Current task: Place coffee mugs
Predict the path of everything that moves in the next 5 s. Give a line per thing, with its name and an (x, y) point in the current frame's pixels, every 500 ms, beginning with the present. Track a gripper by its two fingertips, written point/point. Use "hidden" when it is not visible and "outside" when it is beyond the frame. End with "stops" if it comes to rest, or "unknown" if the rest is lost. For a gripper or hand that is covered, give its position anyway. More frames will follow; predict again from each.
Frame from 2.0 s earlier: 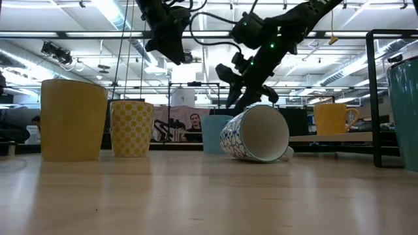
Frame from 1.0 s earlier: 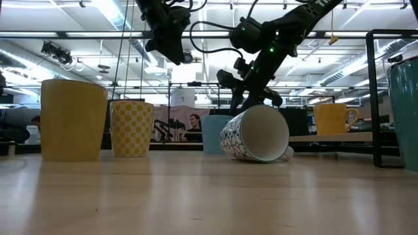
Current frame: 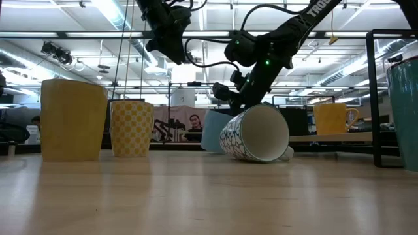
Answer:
light blue mug: (219, 133) (229, 120) (257, 102) (287, 101) (295, 112) (296, 120) stops
robot's right gripper: (229, 125)/(234, 127) (236, 119)/(239, 120) (268, 92)/(270, 93) (295, 93)/(297, 93) (305, 104)/(306, 104) (302, 110)/(304, 110) (302, 110)/(305, 110) (301, 110)/(304, 109) (300, 110)/(307, 109) (299, 105)/(306, 104) (286, 80)/(292, 82)

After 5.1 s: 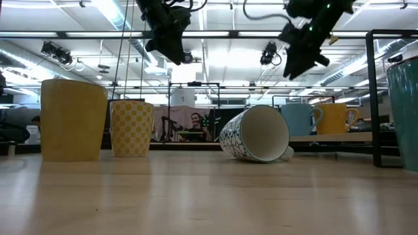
robot's right gripper: (284, 76)/(289, 78) (289, 29)/(291, 39) outside/(371, 1) outside outside outside outside outside outside outside outside

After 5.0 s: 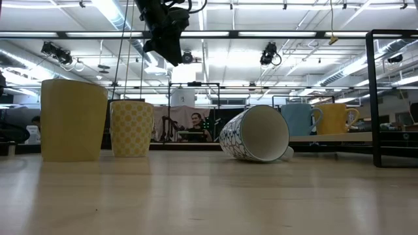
teal mug with white handle: hidden hidden (317, 19) (337, 54) (345, 78) (344, 94) (345, 106) (346, 109) (345, 110) stops
robot's right gripper: outside outside (343, 8)/(345, 10) (364, 52)/(366, 52) (363, 64)/(366, 64) (360, 78)/(363, 78) (358, 90)/(361, 89) (359, 92)/(363, 92) (358, 93)/(362, 92) (358, 93)/(364, 91) (355, 93)/(368, 91)

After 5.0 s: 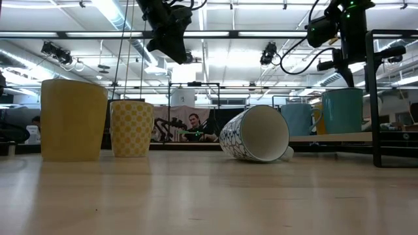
yellow mug with white handle: (73, 120) (73, 120) (73, 120) (73, 120) (73, 120) (73, 120) (73, 120) (73, 120) (71, 119) (69, 118) (86, 108)
robot's left gripper: (182, 63)/(185, 60) (181, 62)/(184, 59) (180, 50)/(182, 46) (149, 20)/(149, 13) (85, 15)/(85, 10) (54, 8)/(60, 2) (27, 57)/(37, 57) (39, 89)/(50, 90) (42, 97)/(52, 97) (46, 97)/(48, 97) (83, 89)/(84, 89)
robot's right gripper: (355, 93)/(368, 91) (358, 92)/(372, 89) (366, 81)/(381, 79) (355, 69)/(368, 71) (312, 49)/(322, 55) (297, 48)/(306, 56) (274, 24)/(280, 35) (270, 19)/(276, 31) stops

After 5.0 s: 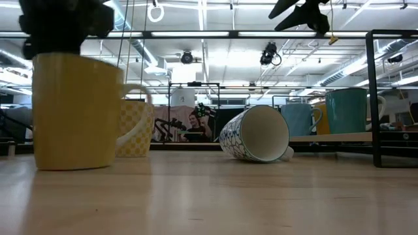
yellow mug with white handle: (80, 112) (161, 64) (208, 45) (246, 55) (239, 102) (232, 122) (231, 128) stops
robot's left gripper: (79, 91)/(80, 90) (151, 61)/(151, 60) (194, 45)/(194, 44) (234, 46)/(234, 45) (233, 87)/(233, 87) (228, 103)/(228, 103) (227, 107)/(228, 107) (227, 107)/(229, 106) (219, 61)/(221, 59) (186, 15)/(187, 7) (174, 38)/(174, 30)
robot's right gripper: (270, 19)/(276, 31) (270, 19)/(276, 31) (277, 5)/(281, 18) (281, 4)/(284, 17) (281, 5)/(284, 17) (279, 7)/(283, 19) (279, 8)/(282, 20) (279, 8)/(282, 20) (278, 6)/(281, 18) outside/(266, 6) (233, 28)/(236, 35)

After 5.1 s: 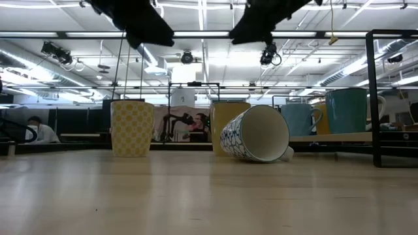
yellow mug with white handle: (231, 129) (231, 129) (231, 129) (231, 129) (232, 129) (236, 128) (260, 100) (302, 82) (313, 97) (312, 109) (310, 110)
robot's left gripper: (173, 45)/(173, 37) (169, 58)/(169, 50) stops
robot's right gripper: (229, 37)/(232, 43) (224, 86)/(228, 87) (224, 100)/(226, 101) (227, 109)/(229, 110) (233, 113)/(234, 113) (237, 111)/(237, 111) (260, 85)/(260, 86) (304, 69)/(305, 70) (315, 80)/(316, 80) (315, 91)/(316, 91) (313, 92)/(314, 92)

